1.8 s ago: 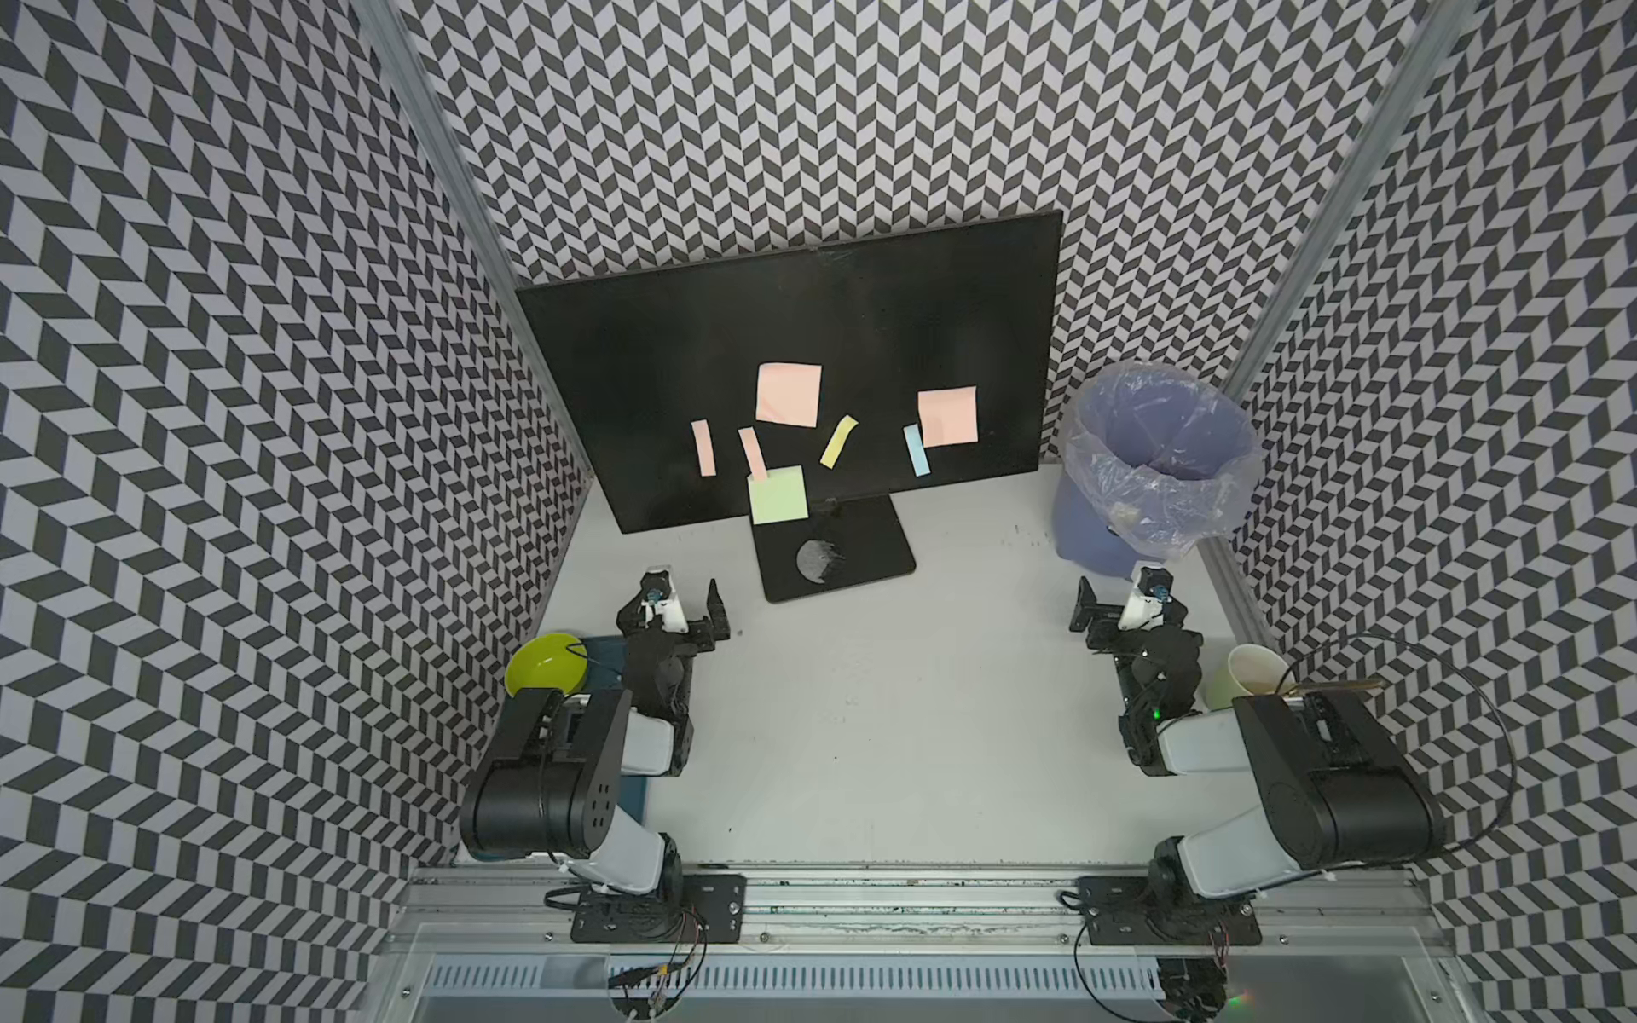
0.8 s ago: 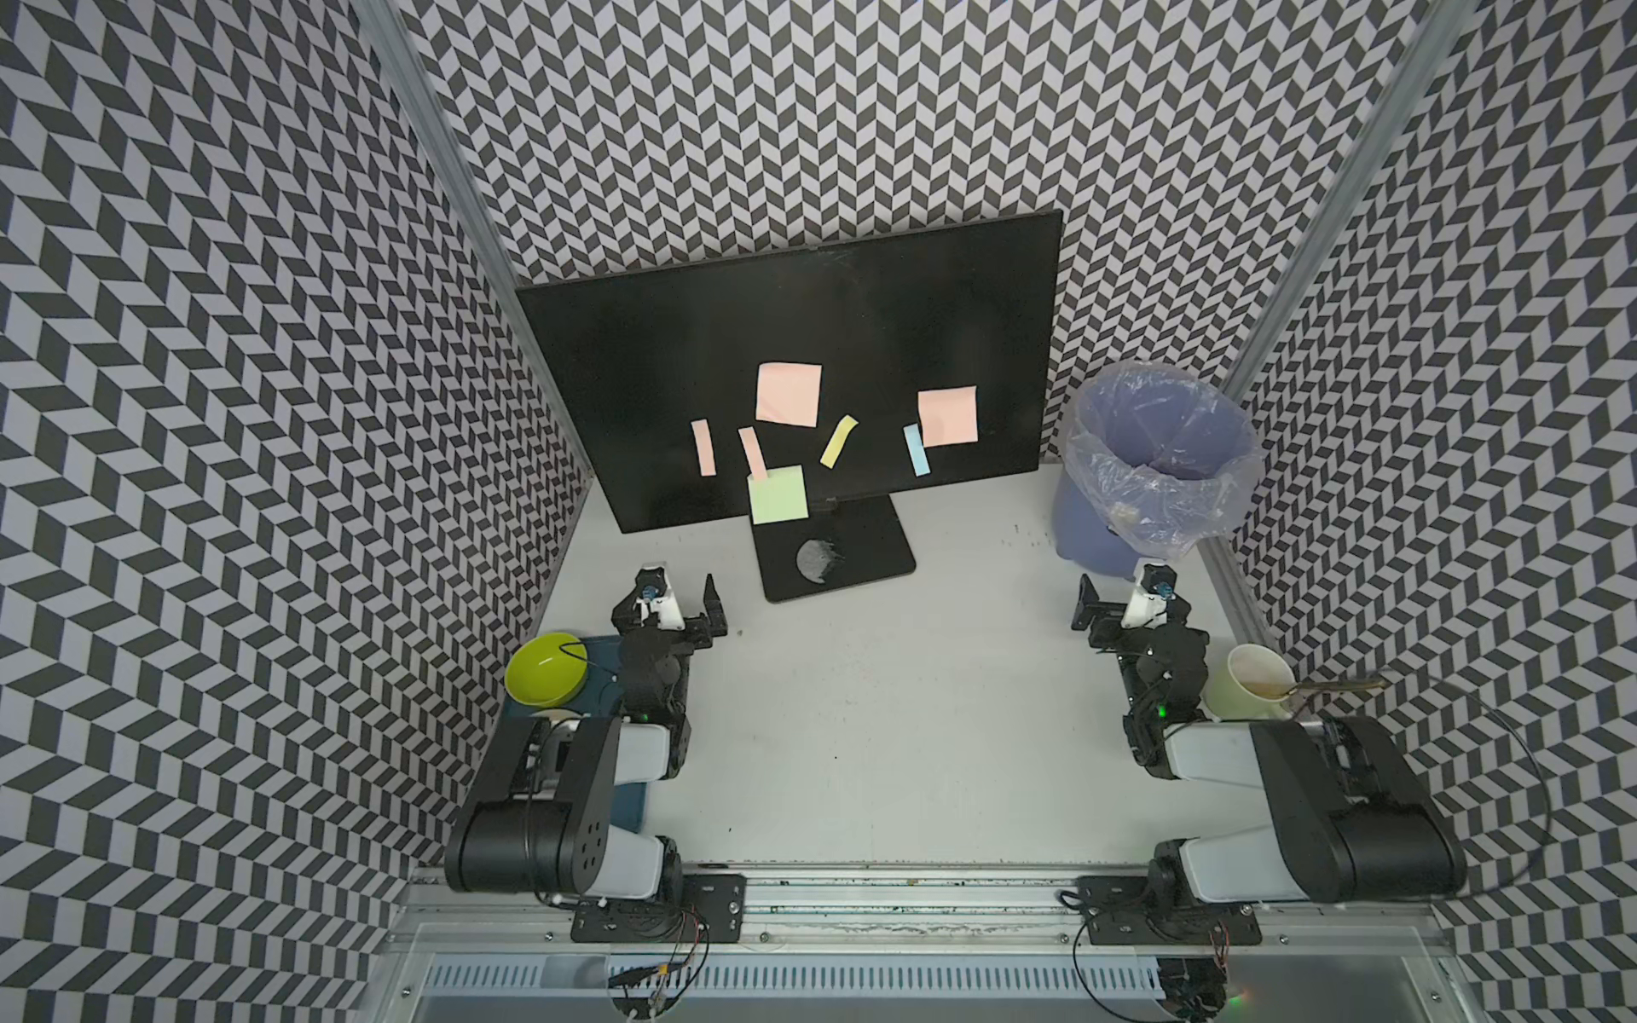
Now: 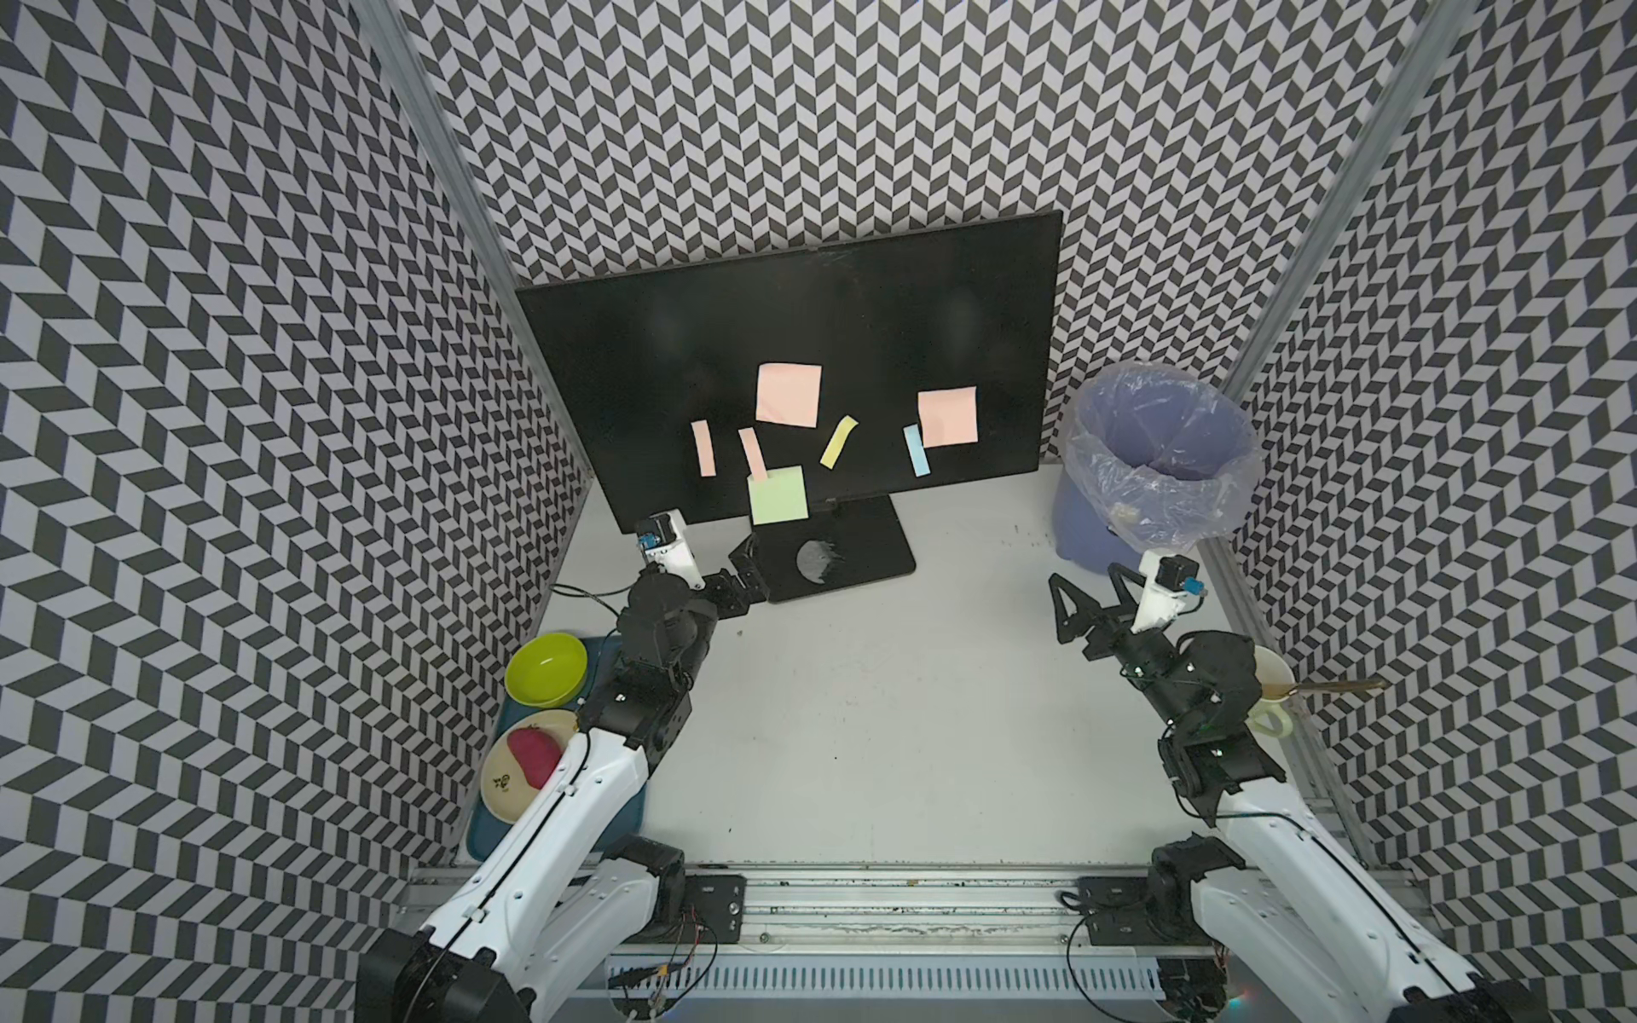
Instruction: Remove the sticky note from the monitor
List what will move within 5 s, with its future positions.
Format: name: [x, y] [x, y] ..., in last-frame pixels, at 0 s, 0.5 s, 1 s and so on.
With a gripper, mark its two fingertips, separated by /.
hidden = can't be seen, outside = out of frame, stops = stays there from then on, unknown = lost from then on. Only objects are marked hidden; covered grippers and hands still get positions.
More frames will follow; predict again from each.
square pink sticky note: [949, 417] [949, 417] [949, 417] [949, 417] [949, 417] [949, 417] [953, 417] [1098, 388] hidden hidden hidden
robot's left gripper: [690, 553]/[754, 538] [754, 518]/[810, 513] [774, 505]/[827, 503] [776, 510]/[829, 508] [776, 509]/[829, 509] [775, 513]/[829, 511] [776, 501]/[830, 499] [783, 492]/[835, 488] stops
robot's right gripper: [1049, 577]/[1105, 567] [983, 491]/[1027, 491] [962, 445]/[990, 456] [958, 425]/[977, 439] [954, 418]/[967, 429] [957, 418]/[962, 424] [962, 423]/[963, 424] [1110, 393]/[1112, 394] [1203, 398]/[1208, 401] [1128, 378]/[1174, 391] [929, 440]/[959, 450]

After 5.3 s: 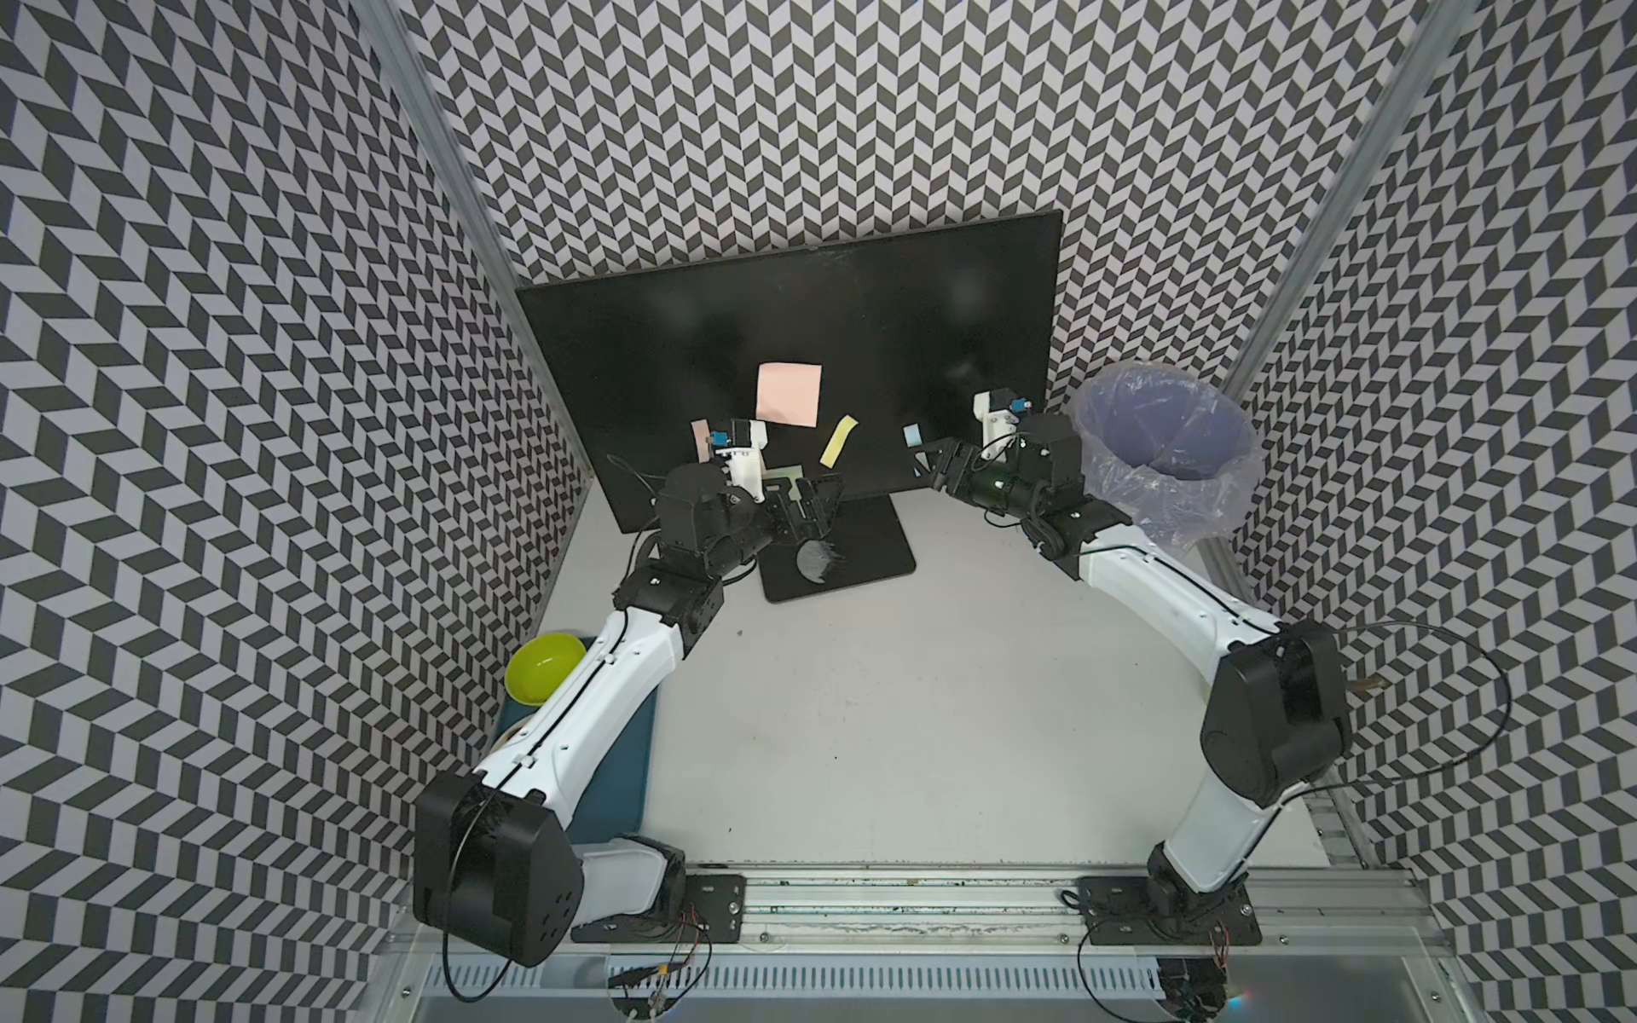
narrow blue sticky note: [916, 450] [916, 450] [931, 440] [1127, 393] [1205, 409] hidden hidden hidden hidden hidden hidden
robot's left gripper: [791, 482]/[843, 479] [791, 481]/[843, 479] [791, 481]/[843, 479] [788, 480]/[840, 477] [786, 483]/[838, 473] [795, 490]/[846, 473] [797, 477]/[839, 451] [812, 471]/[837, 453] [830, 458]/[836, 454] [833, 459]/[833, 459] [838, 476]/[839, 476]
robot's right gripper: [906, 451]/[930, 462] [903, 459]/[911, 464] [923, 453]/[925, 454] [1139, 403]/[1142, 404] [1183, 417]/[1208, 427] [1145, 400]/[1210, 412] [1081, 407]/[1140, 414] [1028, 430]/[1073, 436] [1022, 435]/[1067, 440] [1016, 443]/[1060, 447] [972, 471]/[1004, 478]

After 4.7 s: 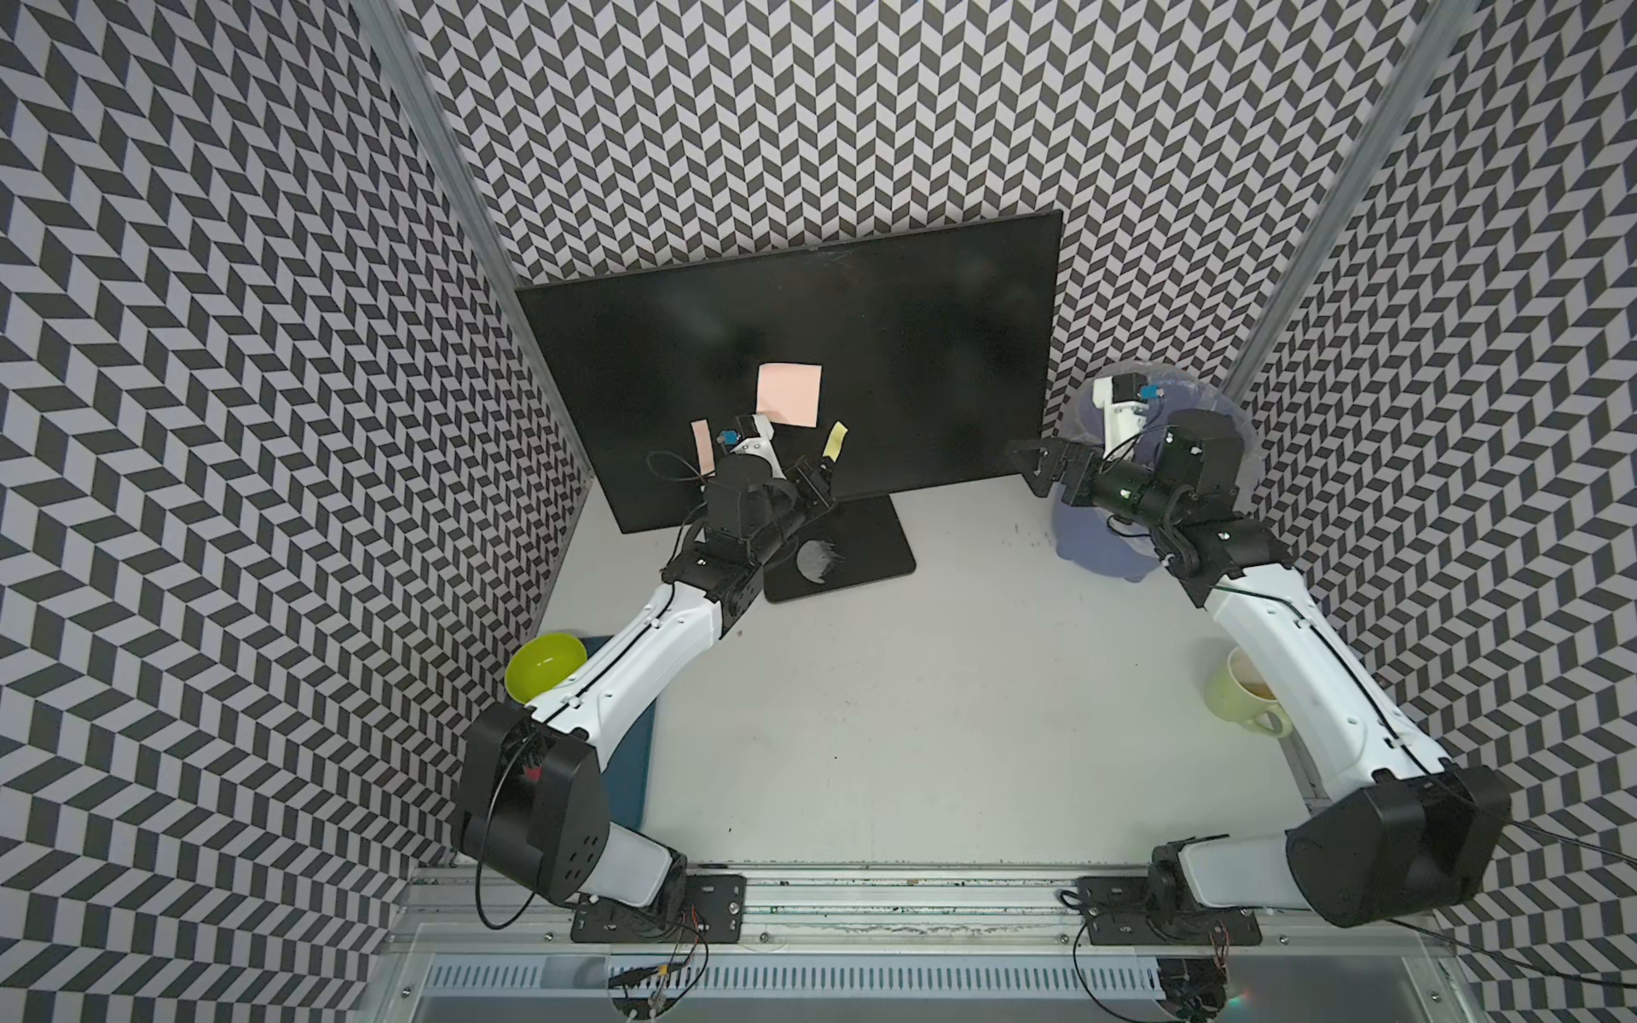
narrow yellow sticky note: [834, 448] [868, 452] [894, 455] [914, 457] [916, 453] [916, 453] [938, 450] [1067, 424] [1159, 396] hidden hidden
robot's left gripper: [830, 462]/[831, 462] [857, 474]/[858, 474] [900, 480]/[900, 480] [904, 482]/[904, 482] [906, 479]/[906, 479] [906, 479]/[907, 479] [896, 486]/[913, 480] [858, 488]/[896, 480] [829, 489]/[870, 477] [813, 490]/[854, 476] [750, 475]/[780, 448]
robot's right gripper: [1006, 447]/[1049, 451] [946, 483]/[966, 492] [907, 482]/[908, 491] [910, 467]/[907, 474] [909, 465]/[906, 469] [908, 466]/[907, 467] [916, 464]/[916, 465] [1083, 428]/[1085, 429] [1146, 387]/[1164, 393] [1119, 403]/[1166, 410] [1006, 431]/[1045, 434]

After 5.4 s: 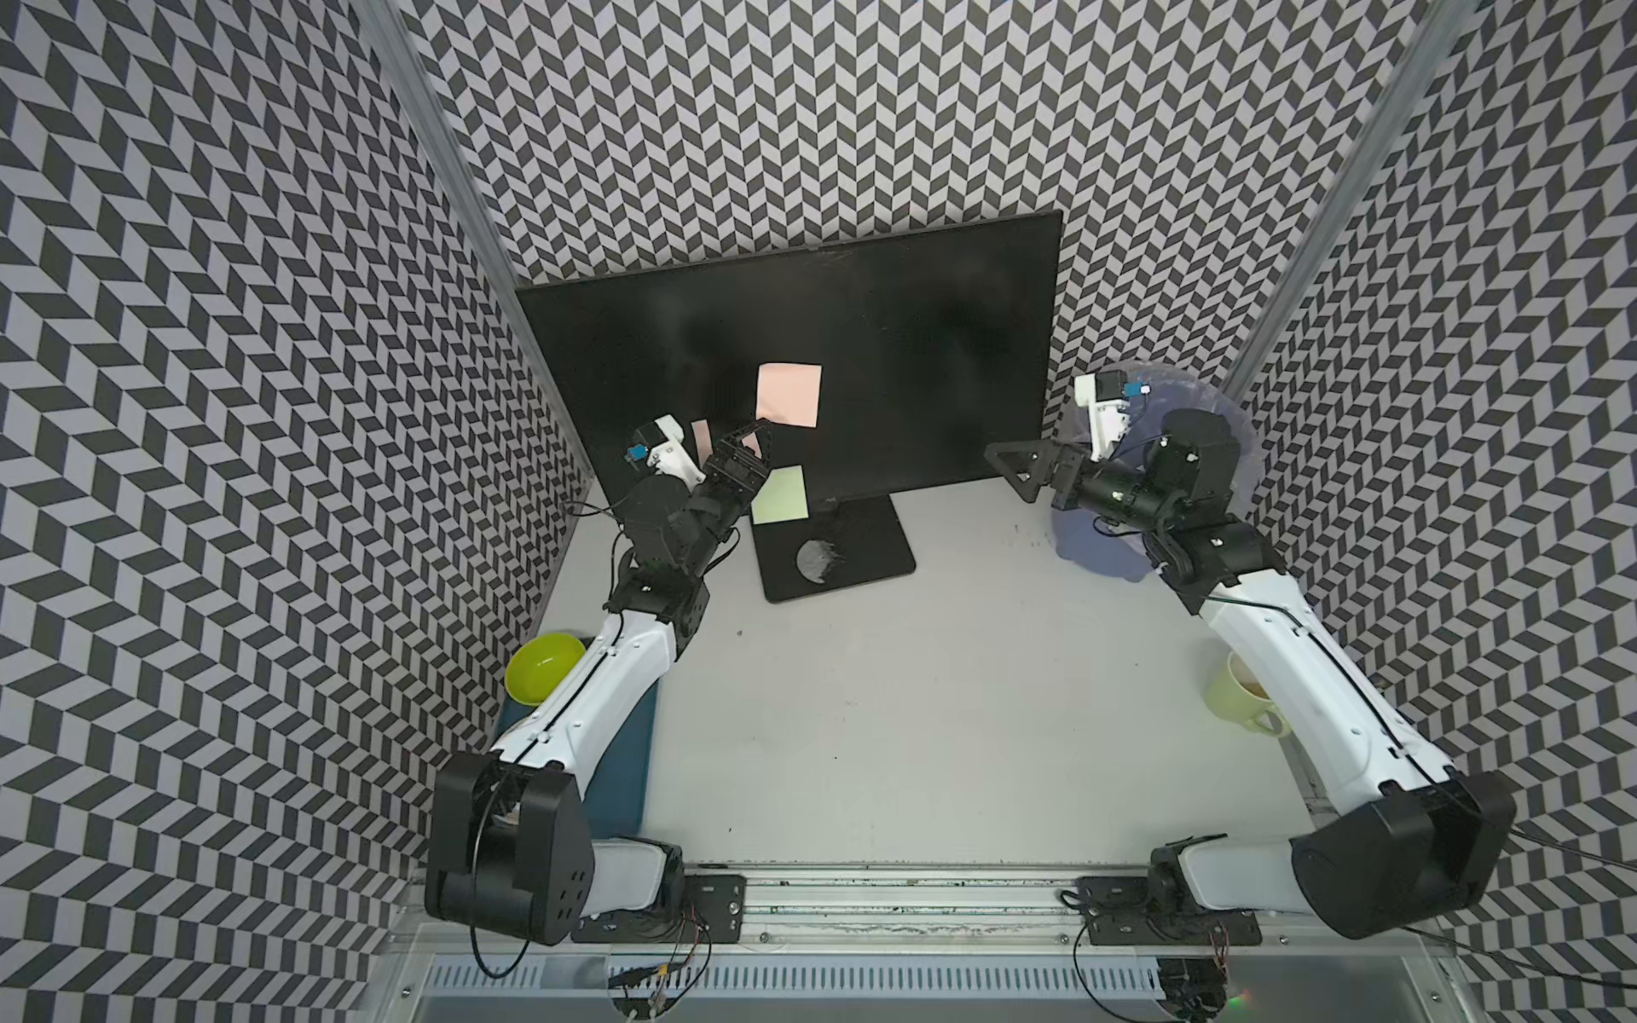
square pink sticky note: [788, 394] [788, 394] [788, 394] [799, 399] [834, 414] [874, 432] [884, 435] [944, 425] [1040, 409] [1132, 396] hidden
robot's left gripper: [751, 448]/[767, 421] [763, 423]/[772, 402] [776, 405]/[776, 404] [775, 403]/[775, 403] [824, 430]/[824, 430] [858, 441]/[858, 441] [864, 449]/[864, 449] [845, 457]/[864, 442] [808, 461]/[841, 445] [797, 469]/[831, 453] [791, 476]/[826, 459]
robot's right gripper: [987, 450]/[1019, 450] [980, 455]/[1011, 456] [979, 456]/[1009, 457] [969, 457]/[997, 457] [905, 471]/[910, 475] [890, 466]/[888, 474] [886, 464]/[885, 466] [907, 459]/[907, 459] [1085, 420]/[1087, 421] [1149, 396]/[1152, 396] [1146, 415]/[1191, 419]

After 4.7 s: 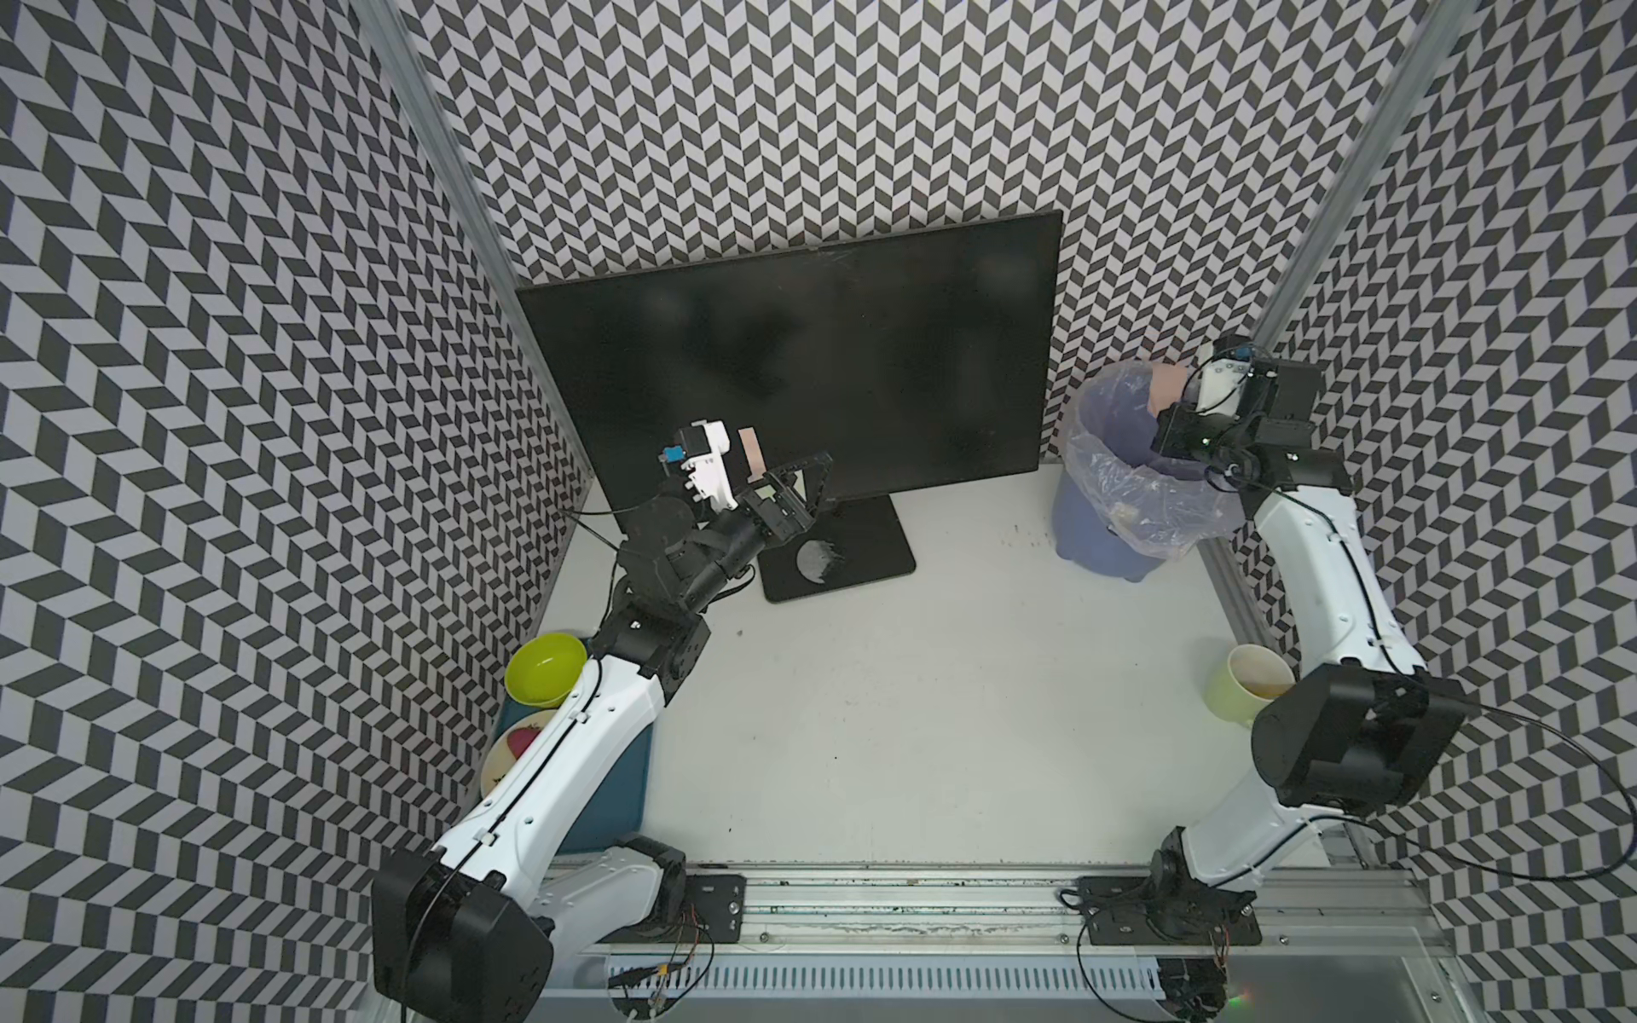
narrow pink sticky note: [752, 453] [752, 453] [752, 453] [752, 453] [752, 453] [752, 453] [752, 453] [752, 453] [785, 454] [847, 463] [881, 476]
robot's left gripper: [793, 472]/[828, 456] [784, 477]/[821, 460] [749, 528]/[788, 507] [734, 537]/[765, 515] [752, 504]/[768, 480] [759, 482]/[768, 459] [763, 474]/[771, 456] [767, 464]/[767, 464] [779, 466]/[779, 466] [863, 484]/[863, 484] [890, 497]/[890, 497]
robot's right gripper: [1160, 415]/[1163, 415] [1138, 407]/[1191, 412] [1021, 430]/[1065, 431] [984, 442]/[1022, 442] [975, 448]/[1012, 447] [973, 450]/[1010, 450] [972, 451]/[1008, 451] [972, 452]/[1007, 451] [955, 452]/[982, 452] [895, 486]/[902, 485] [884, 489]/[886, 488]

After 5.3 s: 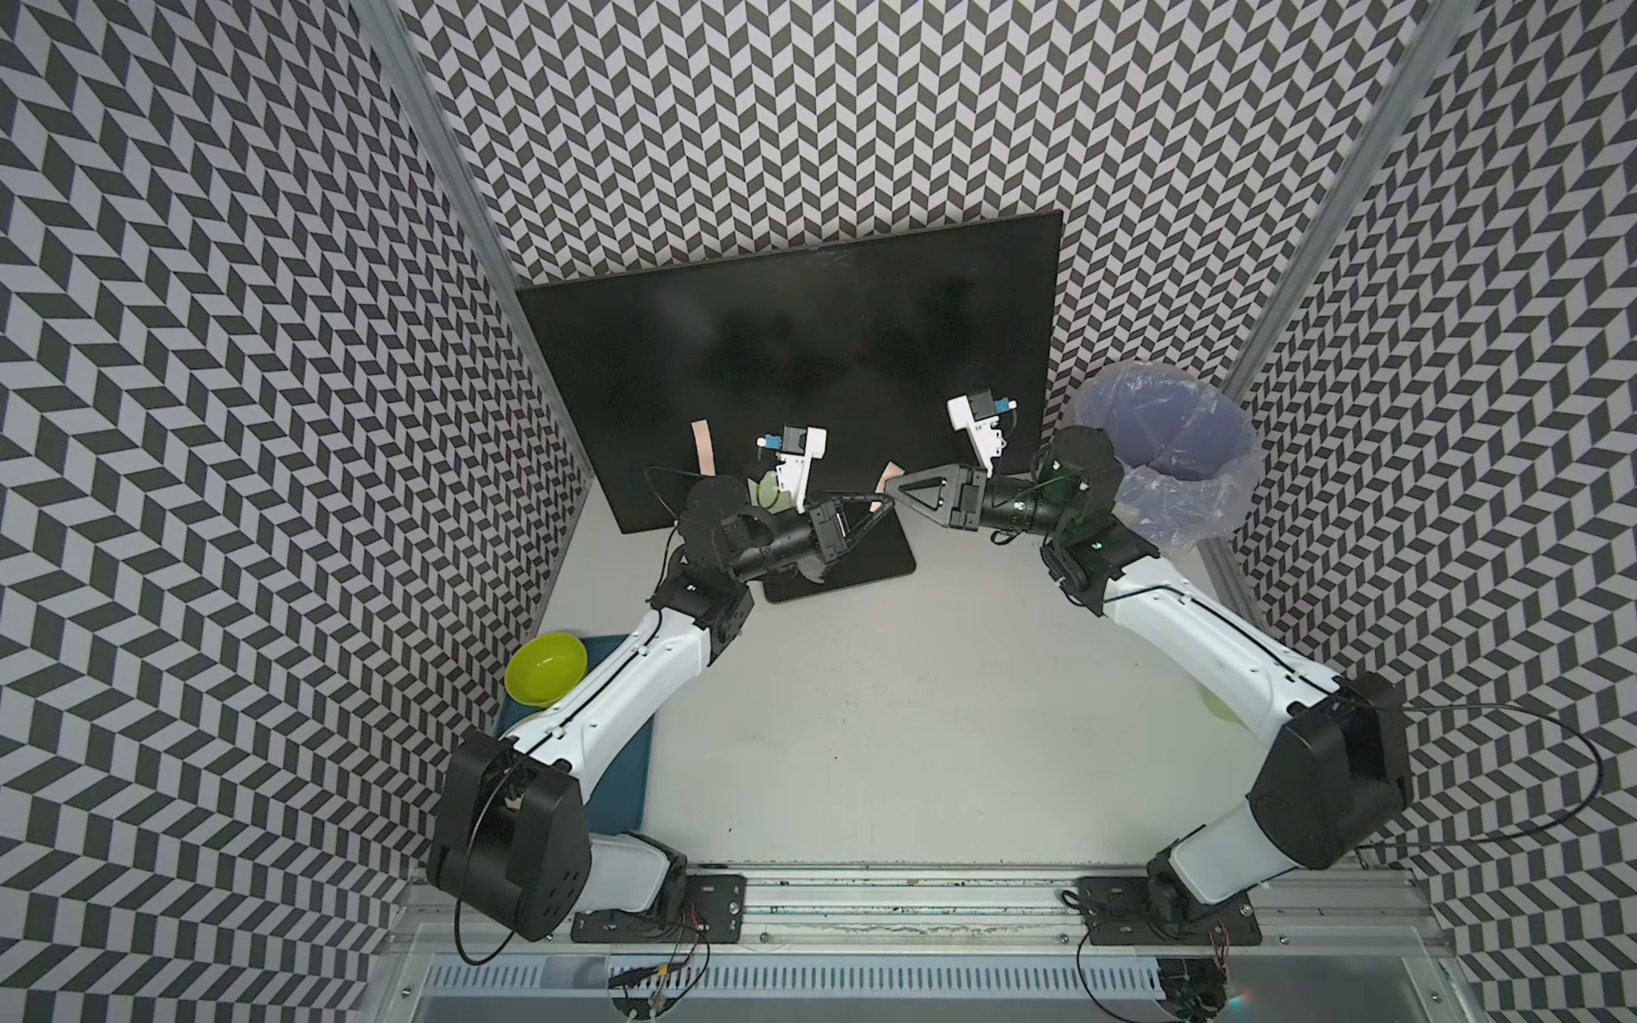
narrow pink sticky note: [885, 483] [889, 480] [993, 444] hidden hidden hidden hidden hidden hidden hidden hidden
robot's left gripper: [891, 498]/[891, 498] [892, 500]/[893, 500] [863, 498]/[892, 506] [789, 476]/[827, 475] [741, 482]/[781, 469] [715, 501]/[753, 482] [713, 508]/[750, 486] [702, 507]/[740, 484] [688, 495]/[710, 466] [699, 476]/[711, 454] [709, 460]/[709, 460]
robot's right gripper: [885, 487]/[886, 487] [885, 486]/[885, 486] [967, 448]/[967, 449] [1166, 388]/[1168, 388] [1155, 399]/[1194, 405] [1093, 436]/[1143, 439] [1100, 454]/[1157, 456] [1106, 477]/[1167, 480] [1018, 476]/[1060, 477] [991, 477]/[1031, 477] [988, 476]/[1027, 475]

